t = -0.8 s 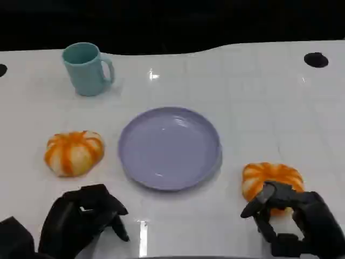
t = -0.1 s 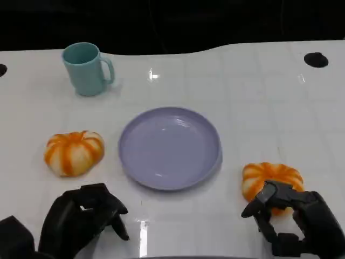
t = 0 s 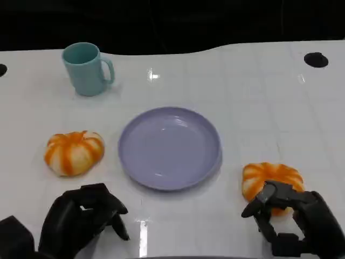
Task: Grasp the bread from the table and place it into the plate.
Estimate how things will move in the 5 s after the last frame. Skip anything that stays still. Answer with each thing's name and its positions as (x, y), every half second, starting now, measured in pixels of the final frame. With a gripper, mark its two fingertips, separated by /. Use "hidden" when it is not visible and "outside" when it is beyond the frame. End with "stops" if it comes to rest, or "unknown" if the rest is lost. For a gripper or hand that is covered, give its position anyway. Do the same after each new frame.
orange striped bread bun: (273, 188) (273, 188) (273, 188) (273, 188) (273, 188) (273, 188) (270, 181) (273, 171) (263, 157) (229, 141) (192, 132)
right gripper: (254, 214)/(241, 216) (253, 209)/(240, 209) (250, 210)/(237, 161) (263, 221)/(241, 155) (271, 226)/(243, 165) (272, 221)/(244, 165) (268, 207)/(246, 167) (269, 194)/(253, 165) (260, 181)/(246, 154) (228, 166)/(214, 138) (192, 156)/(176, 125)

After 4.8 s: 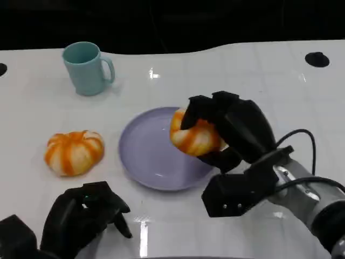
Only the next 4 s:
orange striped bread bun: (198, 132) (184, 132) (171, 137) (161, 156) stops
right gripper: (197, 156)/(182, 128) (184, 156)/(168, 120) (174, 155)/(155, 112) (172, 157)/(155, 107) (190, 167)/(178, 123) (228, 186)/(212, 183) (253, 205)/(238, 205) (260, 210)/(246, 210) (263, 210)/(249, 209)

